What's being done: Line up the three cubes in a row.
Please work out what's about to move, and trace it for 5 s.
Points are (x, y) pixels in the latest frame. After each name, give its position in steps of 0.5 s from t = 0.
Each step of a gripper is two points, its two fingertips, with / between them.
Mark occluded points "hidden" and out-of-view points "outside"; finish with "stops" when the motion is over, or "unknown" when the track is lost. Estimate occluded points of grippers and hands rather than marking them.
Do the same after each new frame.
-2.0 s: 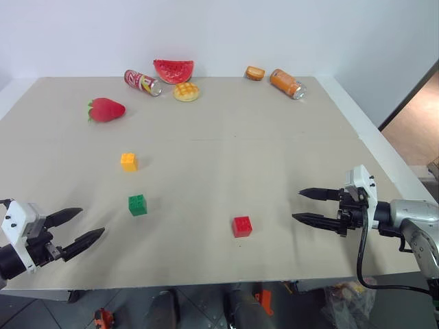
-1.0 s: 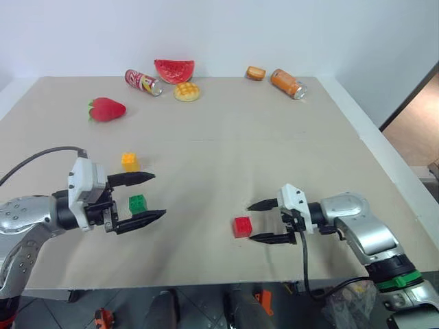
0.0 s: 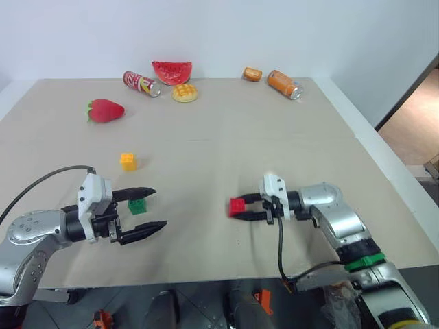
red cube: (237, 207) (236, 208) (242, 211) (247, 209) (247, 209) (248, 210) stops
green cube: (137, 204) (138, 204) (140, 203) (139, 204) (139, 204) (139, 204) (140, 203) (139, 204) (152, 206) (192, 196) (201, 201)
left gripper: (156, 191)/(167, 222) (145, 190)/(158, 219) (141, 189)/(154, 219) (141, 187)/(155, 216) (120, 206)/(136, 228) (114, 201)/(130, 222) (133, 198)/(143, 218) (152, 197)/(156, 208) (165, 201)/(169, 212) (206, 193)/(206, 206) (214, 198)/(214, 211)
right gripper: (232, 200)/(231, 217) (232, 201)/(231, 218) (237, 203)/(238, 220) (241, 201)/(242, 220) (261, 195)/(262, 217) (259, 158)/(259, 182) (257, 165)/(256, 191) (258, 165)/(257, 191) (257, 163)/(256, 190) (272, 169)/(269, 195) (272, 172)/(269, 198)

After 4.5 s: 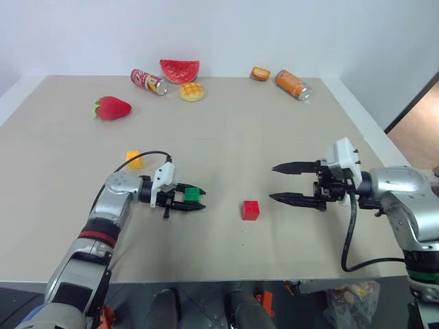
red cube: (250, 210) (251, 210) (251, 209) (251, 208) (249, 208) (245, 208) (242, 208) (243, 208) stops
green cube: (192, 196) (201, 201) (209, 205) (212, 207) (212, 208) stops
yellow cube: (135, 160) (136, 159) (136, 159) (136, 159) (134, 159) (129, 161) (124, 162) (126, 162) (128, 161) (131, 160) (132, 160)
left gripper: (206, 193)/(206, 206) (214, 198)/(214, 211) (223, 202)/(223, 215) (225, 202)/(225, 219) (221, 198)/(223, 223) (198, 196)/(201, 224) (136, 192)/(148, 213) (113, 190)/(139, 195) (112, 175)/(141, 177) (117, 170)/(148, 172) (121, 160)/(149, 161)
right gripper: (272, 169)/(269, 195) (272, 172)/(269, 198) (273, 176)/(269, 202) (274, 176)/(270, 202) (274, 174)/(270, 199) (272, 168)/(268, 194) (263, 152)/(256, 177) (240, 147)/(235, 172) (237, 143)/(229, 168) stops

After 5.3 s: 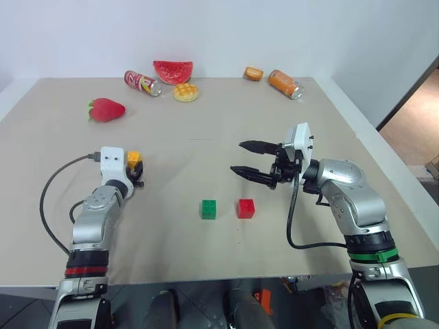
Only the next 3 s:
yellow cube: (134, 160) (159, 175) (167, 201) (170, 212) stops
left gripper: (126, 160)/(142, 160) (155, 172)/(165, 180) (165, 193)/(170, 209) (168, 202)/(171, 220) (170, 202)/(172, 219) (171, 200)/(173, 217) (179, 193)/(176, 224)
right gripper: (239, 144)/(230, 167) (249, 155)/(243, 179) (255, 160)/(250, 184) (262, 169)/(257, 194) (265, 178)/(262, 204) stops

